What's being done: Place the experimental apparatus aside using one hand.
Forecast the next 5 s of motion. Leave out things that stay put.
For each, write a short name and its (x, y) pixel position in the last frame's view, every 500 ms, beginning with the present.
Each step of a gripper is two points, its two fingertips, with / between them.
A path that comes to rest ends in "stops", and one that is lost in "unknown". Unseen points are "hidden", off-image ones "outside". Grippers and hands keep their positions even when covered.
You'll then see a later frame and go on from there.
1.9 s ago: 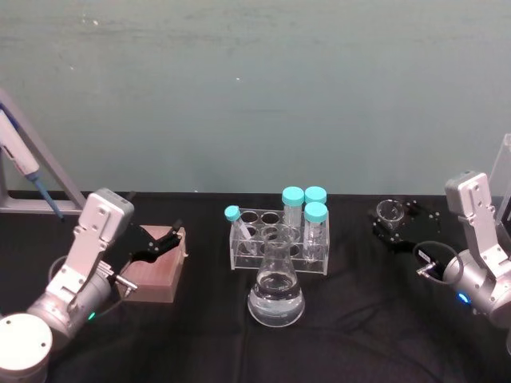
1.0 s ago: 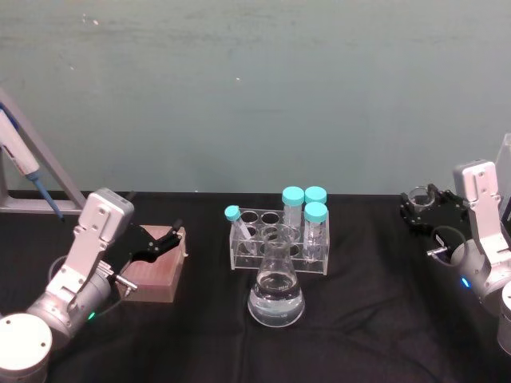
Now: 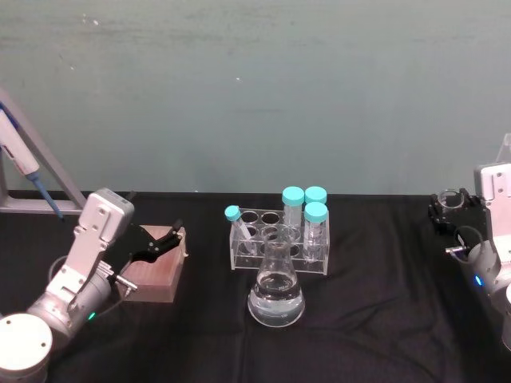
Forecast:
small glass beaker: (449, 207) (458, 211) (461, 218) (462, 224) (460, 226) stops
robot's right gripper: (440, 201)/(465, 196) (449, 203)/(474, 199) (449, 210)/(474, 206) (451, 215)/(476, 211) (449, 217)/(473, 213) (450, 217)/(474, 213) (450, 217)/(474, 213) (443, 218)/(481, 212) (440, 219)/(485, 212) (433, 208)/(479, 197) (418, 203)/(463, 187)

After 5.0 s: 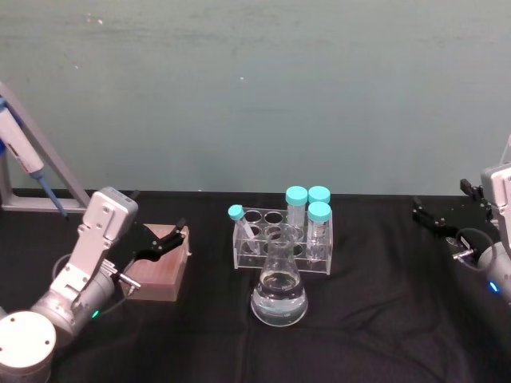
robot's right gripper: (418, 203)/(463, 187) (395, 214)/(437, 191) (371, 231)/(408, 204) (346, 254)/(378, 222) (327, 266)/(356, 229) (317, 271)/(344, 232) (307, 274)/(331, 235) (299, 274)/(321, 235) (289, 273)/(310, 234) (282, 274)/(302, 234) (277, 271)/(297, 231)

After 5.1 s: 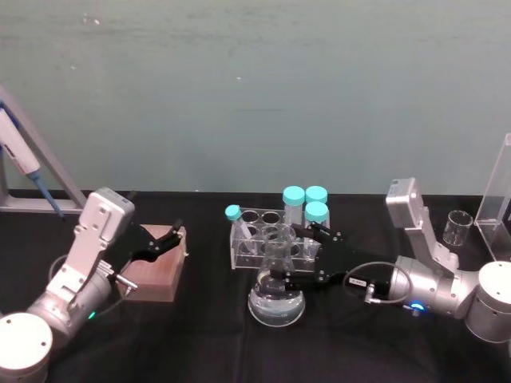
conical flask with clear liquid: (276, 280) (276, 280) (276, 280) (276, 280) (276, 280) (277, 280) (280, 280) (286, 278) (300, 272) (326, 269) (357, 260)
robot's right gripper: (276, 271)/(296, 231) (270, 271)/(289, 232) (265, 270)/(284, 231) (264, 271)/(282, 232) (264, 271)/(282, 232) (266, 263)/(278, 239) (268, 260)/(277, 242) (273, 257)/(282, 239) (289, 250)/(299, 232) (319, 245)/(331, 229) (349, 232)/(363, 218)

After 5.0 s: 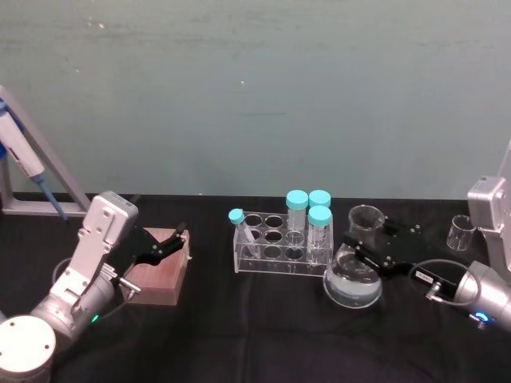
conical flask with clear liquid: (357, 260) (389, 260) (422, 253) (444, 250) (460, 249) (467, 251) (469, 251) (472, 248) stops
robot's right gripper: (349, 232)/(363, 218) (382, 231)/(398, 218) (417, 223)/(435, 212) (436, 218)/(457, 210) (457, 216)/(480, 209) (461, 218)/(484, 212) (464, 221)/(487, 216) stops

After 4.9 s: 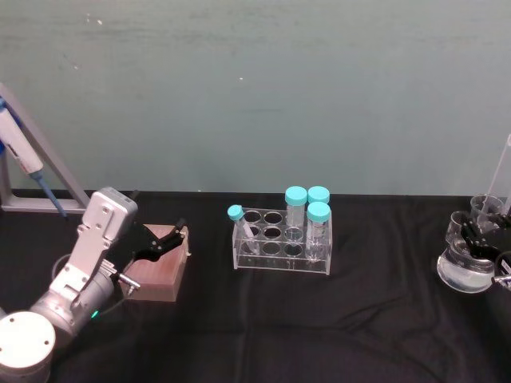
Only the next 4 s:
robot's right gripper: (468, 219)/(490, 215) (467, 219)/(491, 215) (457, 221)/(502, 213) (455, 222)/(504, 213) (457, 214)/(507, 204) (463, 196)/outside (468, 210)/outside (473, 265)/outside (467, 286)/outside

